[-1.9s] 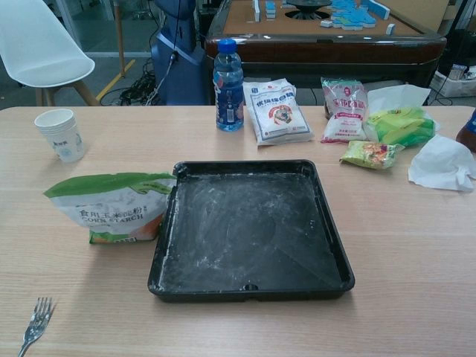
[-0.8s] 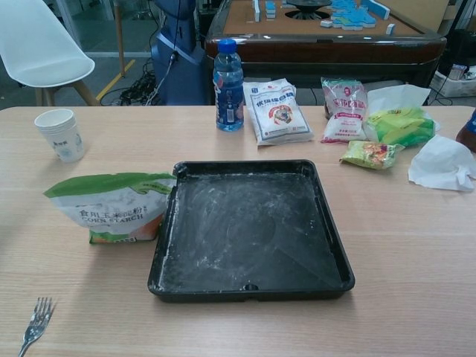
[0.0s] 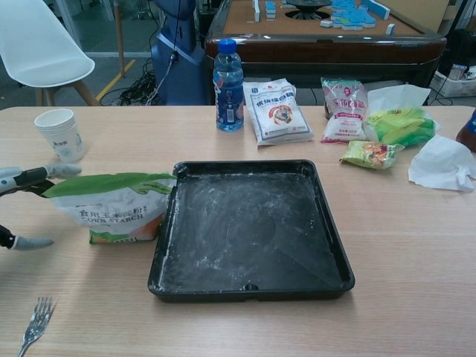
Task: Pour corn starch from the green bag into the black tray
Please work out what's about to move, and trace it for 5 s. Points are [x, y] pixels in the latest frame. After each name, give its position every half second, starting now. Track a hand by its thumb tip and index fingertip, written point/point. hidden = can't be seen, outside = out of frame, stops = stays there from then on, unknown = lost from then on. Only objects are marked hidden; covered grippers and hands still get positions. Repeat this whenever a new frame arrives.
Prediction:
green and white corn starch bag: [115, 207] [115, 207] [120, 203] [121, 192] [115, 174] [141, 180] [156, 204] [163, 222] [161, 227] [167, 216] [162, 193]
five-fingered robot hand: [53, 242]/[80, 170] [106, 241]/[131, 172] [126, 239]/[143, 189] [133, 227]/[139, 196] [124, 203]/[127, 179] [138, 200]/[144, 183] [145, 206]/[159, 195] [148, 214]/[165, 207] [145, 219]/[163, 212] [150, 208]/[167, 201] [152, 202]/[162, 186]

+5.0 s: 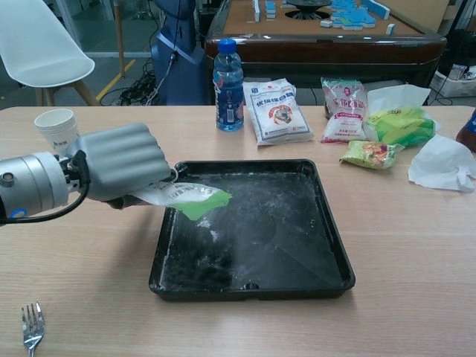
green and white corn starch bag: [162, 193] [132, 170] [133, 181] [138, 196] [143, 208] [140, 194] [138, 182] [133, 192] [131, 195] [125, 185] [105, 180]
five-fingered robot hand: [152, 202]/[162, 186] [129, 189]/[137, 170] [128, 197]/[132, 177] [132, 211]/[134, 188] [139, 221]/[142, 195] [142, 204]/[141, 182] [139, 195]/[137, 173] [131, 206]/[134, 171] [123, 204]/[127, 154] [112, 188]/[113, 158] [100, 188]/[98, 165]

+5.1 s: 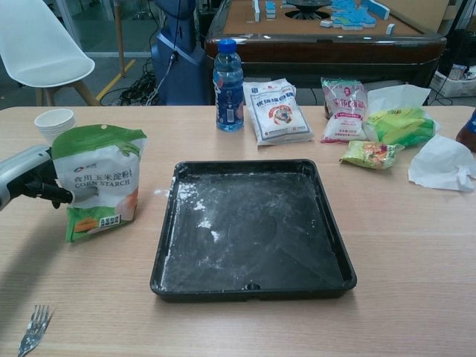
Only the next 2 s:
green and white corn starch bag: [100, 180] [121, 193] [138, 196] stops
five-fingered robot hand: [97, 190]/[95, 165] [122, 210]/[115, 180] [131, 217]/[127, 185] [104, 220]/[119, 162] [33, 206]/[55, 135]

